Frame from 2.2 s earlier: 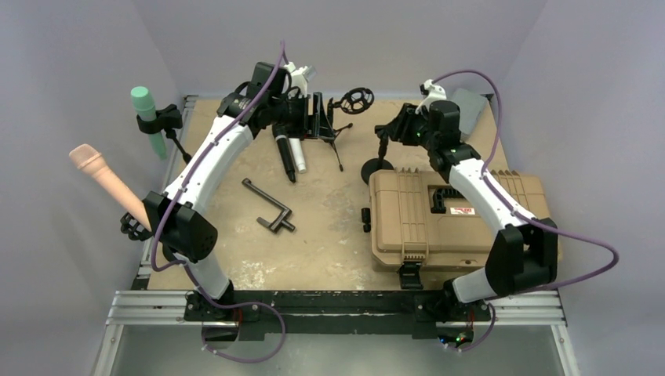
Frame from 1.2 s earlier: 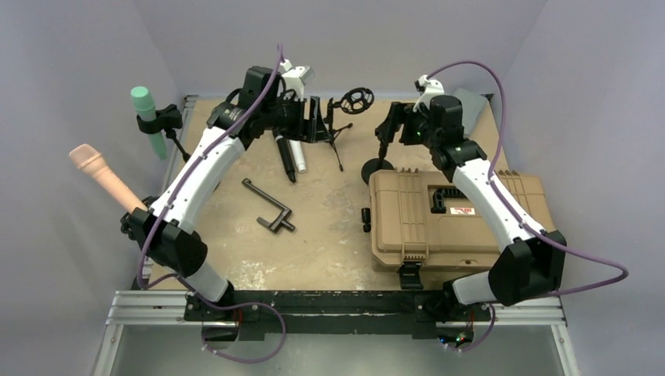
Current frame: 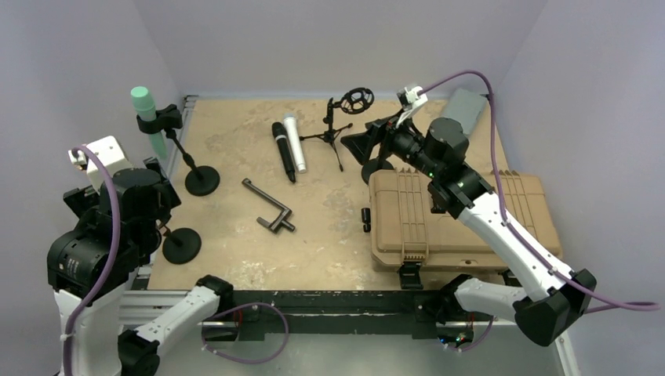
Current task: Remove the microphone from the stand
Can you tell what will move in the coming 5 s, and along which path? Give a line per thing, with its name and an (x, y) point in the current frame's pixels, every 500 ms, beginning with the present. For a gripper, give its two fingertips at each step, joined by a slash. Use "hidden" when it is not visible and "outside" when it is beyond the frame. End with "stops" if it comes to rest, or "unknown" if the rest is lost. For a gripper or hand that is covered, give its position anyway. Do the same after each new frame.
pink microphone: hidden (110, 187) (110, 187) (105, 189) (96, 190) (80, 155) (232, 113) (255, 142) (264, 153) (273, 159) (273, 160)
round-base stand with shock mount: (161, 236) (161, 236) (161, 236) (163, 233) (164, 232) (172, 226) (169, 225) stops
robot's left gripper: (108, 207)/(157, 186) (106, 200)/(139, 174) (114, 199)/(130, 181) (114, 196)/(124, 184) (106, 197)/(116, 185) (81, 162)/(94, 150) (235, 111)/(245, 109) (255, 145)/(264, 142) (267, 156)/(276, 153) (269, 160)/(283, 155) (269, 157)/(287, 149)
robot's right gripper: (342, 137)/(365, 124) (347, 138)/(370, 123) (348, 143)/(372, 129) (348, 143)/(372, 129) (346, 144)/(369, 131) (344, 144)/(367, 132) (343, 145)/(366, 133) (350, 143)/(375, 132) (352, 140)/(377, 130) (345, 142)/(369, 134) (338, 144)/(361, 137)

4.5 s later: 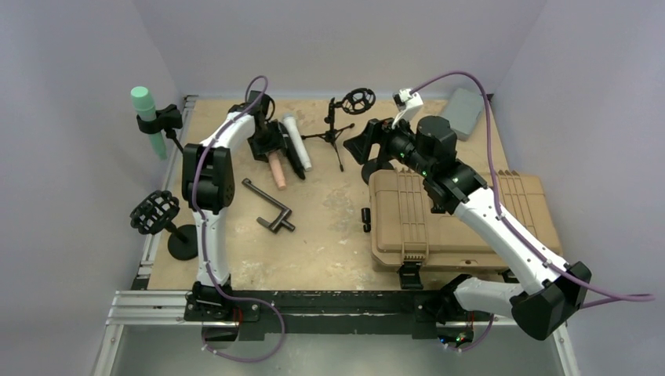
round-base stand with shock mount: (165, 225) (165, 225) (165, 225) (165, 225) (165, 225) (165, 225) (164, 225) (163, 221) (186, 192) (237, 185) (290, 181)
robot's left gripper: (268, 161)/(284, 155) (268, 156)/(287, 147) (262, 128)/(287, 119) (211, 143)/(243, 144) (121, 209)/(161, 202) (114, 218)/(152, 210) (108, 223)/(146, 215) (104, 223)/(142, 215) (98, 223)/(137, 214) (136, 197)/(174, 194) (233, 148)/(260, 154)
robot's right gripper: (345, 142)/(369, 134) (336, 145)/(359, 138) (305, 160)/(327, 150) (259, 194)/(278, 179) (196, 213)/(215, 207) (156, 223)/(176, 225) (157, 217)/(169, 219) (188, 219)/(189, 219) (208, 183)/(209, 183) (300, 162)/(301, 161) (351, 160)/(352, 160)

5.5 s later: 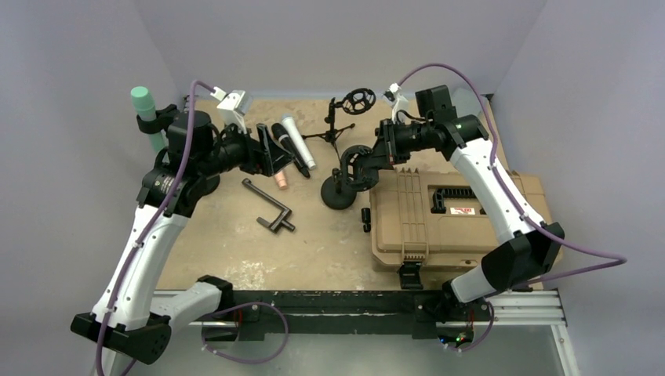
robot's left gripper: (273, 150)/(294, 156) (296, 156)/(313, 161) (307, 153)/(324, 155) (321, 158)/(336, 153) (319, 151)/(332, 145) (320, 155)/(332, 149) (318, 158)/(332, 151) (318, 158)/(332, 153) (316, 168)/(331, 164) (292, 156)/(315, 156) (202, 132)/(240, 128)
robot's right gripper: (363, 165)/(365, 165) (358, 160)/(363, 161) (354, 141)/(368, 141) (367, 130)/(387, 125) (370, 137)/(391, 133) (370, 139)/(392, 134) (369, 143)/(391, 139) (369, 140)/(390, 136) (369, 141)/(390, 137) (369, 147)/(390, 143) (372, 135)/(395, 127)

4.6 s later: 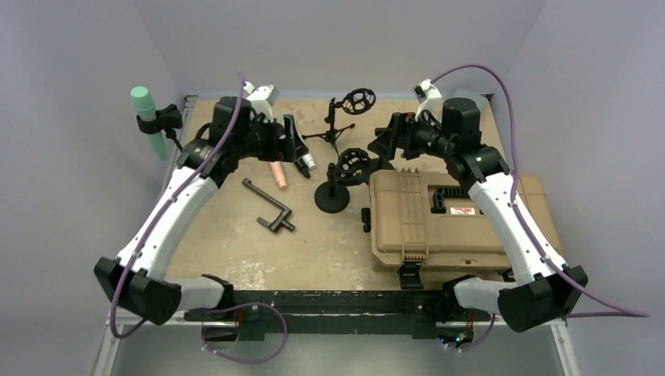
green microphone: (149, 123) hidden hidden hidden hidden hidden (181, 185) stops
round-base stand with ring clip: (180, 151) (180, 151) (180, 151) (180, 151) (181, 157) (200, 195) (216, 212) (221, 215) stops
robot's left gripper: (280, 148)/(306, 150) (177, 132)/(217, 122) (119, 108)/(159, 90) (130, 105)/(155, 96) (133, 118)/(152, 112) (143, 146)/(163, 140) (169, 172)/(189, 170) (173, 172)/(193, 169) stops
robot's right gripper: (369, 145)/(390, 141) (369, 135)/(391, 125) (346, 152)/(365, 138) (347, 152)/(366, 136) (335, 154)/(354, 138) (285, 173)/(302, 151) (234, 209)/(245, 177) (212, 203)/(222, 168) (207, 209)/(214, 175) (201, 204)/(207, 175) (200, 205)/(206, 178)

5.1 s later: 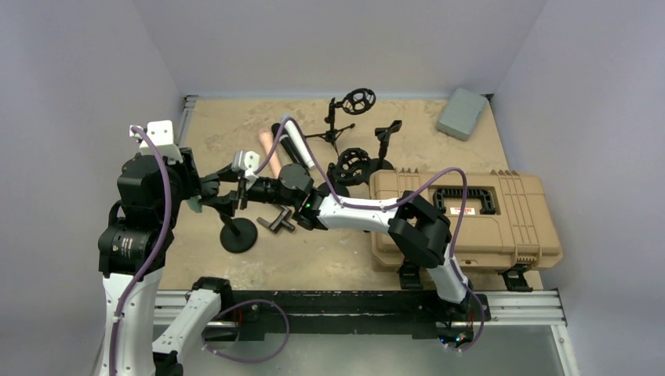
green microphone: (181, 185) (180, 184) (176, 182) hidden hidden hidden (162, 177) (151, 168) (122, 148) (162, 136) (208, 134)
robot's left gripper: (174, 170)/(194, 168) (171, 171)/(191, 169) (167, 171)/(188, 168) (171, 175)/(191, 172) (170, 172)/(189, 169) (163, 164)/(184, 160) (142, 152)/(165, 148) (143, 146)/(166, 142) (80, 126)/(108, 120) (152, 116)/(173, 112) (192, 115)/(210, 114)
robot's right gripper: (200, 201)/(204, 180) (199, 200)/(203, 181) (196, 199)/(201, 180) (198, 205)/(207, 178) (200, 195)/(202, 189) (200, 195)/(206, 181) (195, 201)/(201, 184) (199, 200)/(206, 183) (199, 201)/(205, 184) (201, 202)/(217, 171) (229, 196)/(249, 164)

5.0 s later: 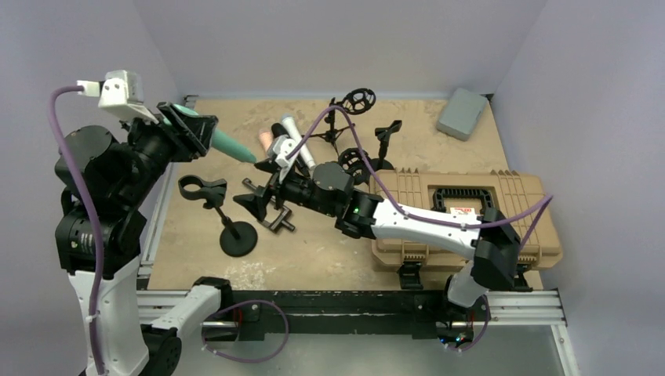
green microphone: (212, 134) (242, 145) (249, 145) (251, 139) (253, 142) (256, 148) (261, 162) (264, 169) stops
robot's left gripper: (197, 116)/(214, 115) (240, 135)/(253, 134) (226, 140)/(255, 135) (157, 164)/(196, 154) (165, 167)/(203, 159) (169, 166)/(207, 160) (171, 168)/(208, 162) (180, 167)/(216, 163) (200, 172)/(232, 170) (184, 178)/(217, 175) (181, 179)/(214, 176)
robot's right gripper: (234, 196)/(254, 165) (253, 176)/(273, 153) (253, 176)/(261, 168) (247, 149)/(256, 145) (253, 161)/(261, 156) (256, 162)/(264, 157) (255, 165)/(268, 158) (254, 169)/(268, 160) (238, 143)/(259, 127) (212, 197)/(225, 188) (200, 192)/(214, 185)

